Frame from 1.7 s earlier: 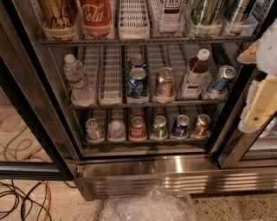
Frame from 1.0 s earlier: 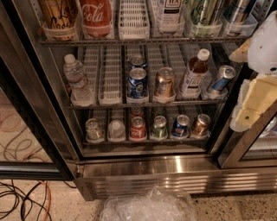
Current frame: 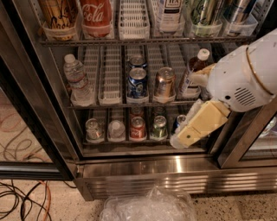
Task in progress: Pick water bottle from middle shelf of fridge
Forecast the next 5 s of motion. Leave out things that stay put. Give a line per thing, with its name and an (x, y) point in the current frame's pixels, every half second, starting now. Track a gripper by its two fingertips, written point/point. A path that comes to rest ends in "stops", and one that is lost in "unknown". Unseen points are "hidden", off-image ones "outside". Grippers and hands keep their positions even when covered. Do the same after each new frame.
yellow two-finger gripper: (173, 143)/(189, 77) (170, 143)/(187, 76) (149, 144)/(173, 81) (122, 144)/(156, 88) (100, 140)/(142, 95) (86, 142)/(128, 98) (75, 150)/(121, 106) (71, 158)/(120, 113) (69, 155)/(120, 112) (65, 144)/(118, 104) (61, 126)/(115, 89)

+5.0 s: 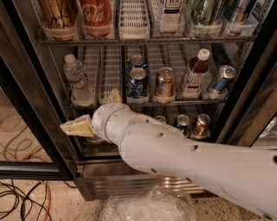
yellow two-finger gripper: (61, 126)/(115, 89) (57, 122)/(110, 84) (52, 119)/(106, 82) (44, 116)/(102, 82) (31, 112)/(95, 81) (36, 106)/(101, 79) (41, 102)/(99, 79) (41, 98)/(95, 79) (41, 94)/(92, 76) (42, 89)/(90, 73) (42, 88)/(89, 73)

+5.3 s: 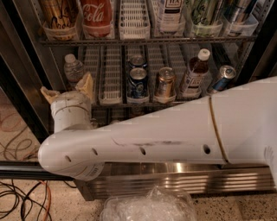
yellow two-finger gripper: (42, 88)/(89, 73) (40, 90)/(90, 75) (38, 92)/(90, 77) (38, 90)/(87, 77) (39, 89)/(84, 76) (39, 89)/(85, 76) (39, 91)/(95, 76) (38, 91)/(99, 77) (37, 91)/(102, 76) (53, 84)/(98, 74) (64, 81)/(97, 75)

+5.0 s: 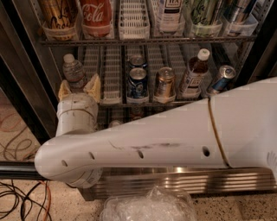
yellow two-finger gripper: (64, 81)/(97, 75) (65, 81)/(96, 75) (65, 81)/(96, 76) (65, 81)/(96, 76) (67, 80)/(95, 76) (69, 80)/(93, 76) (69, 80)/(91, 76) (68, 80)/(91, 76) stops

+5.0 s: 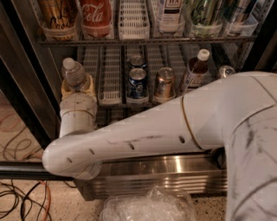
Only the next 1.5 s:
clear plastic water bottle: (77, 80) (77, 81) (80, 86) (77, 86)
yellow two-finger gripper: (65, 80)/(89, 75) (65, 81)/(90, 77) (66, 87)/(93, 84) (63, 87)/(90, 84)

